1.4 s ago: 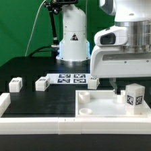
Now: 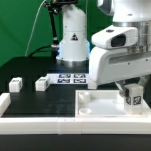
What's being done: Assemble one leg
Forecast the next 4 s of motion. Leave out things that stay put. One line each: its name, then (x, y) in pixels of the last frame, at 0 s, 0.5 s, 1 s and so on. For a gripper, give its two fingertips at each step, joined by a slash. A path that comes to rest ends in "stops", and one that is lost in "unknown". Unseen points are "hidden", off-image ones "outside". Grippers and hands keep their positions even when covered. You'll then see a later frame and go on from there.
gripper: (127, 95)/(137, 93) (127, 94)/(140, 94) (130, 93)/(141, 95) (123, 92)/(148, 95) (122, 95)/(150, 93) (123, 97)/(145, 91) (129, 96)/(138, 93) (128, 95)/(139, 93) (127, 94)/(140, 94)

